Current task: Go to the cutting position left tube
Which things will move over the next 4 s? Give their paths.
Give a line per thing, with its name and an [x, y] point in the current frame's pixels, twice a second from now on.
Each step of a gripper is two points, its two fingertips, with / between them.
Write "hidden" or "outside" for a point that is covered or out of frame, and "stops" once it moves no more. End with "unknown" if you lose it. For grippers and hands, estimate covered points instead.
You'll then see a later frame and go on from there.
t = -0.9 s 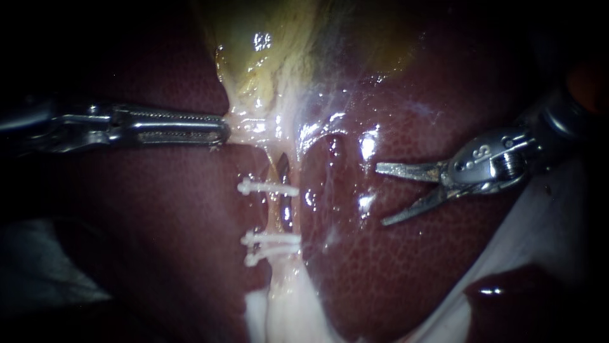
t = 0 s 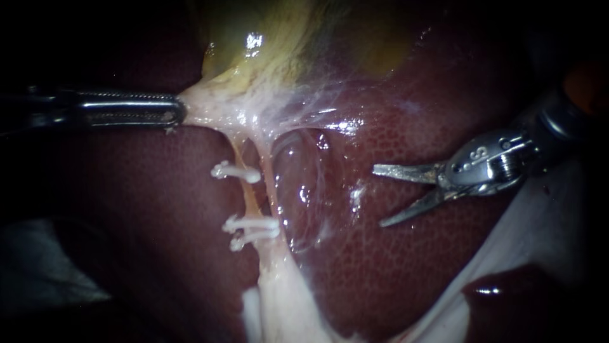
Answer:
yellowish tube with white clips: [249, 192] [250, 194] [249, 195] [249, 195] [249, 195] [247, 197] [242, 201] [236, 205] [233, 207]
thin pink tube: [271, 189] [271, 191] [270, 191] [269, 191] [268, 191] [266, 192] [266, 196] [266, 200] [265, 202]
right gripper: [373, 169]/[380, 225] [325, 181]/[325, 238] [265, 198]/[264, 251] [259, 191]/[254, 240] [253, 196]/[252, 244] [218, 191]/[223, 237] [199, 202]/[204, 246] [180, 212]/[186, 255] [168, 218]/[175, 260]

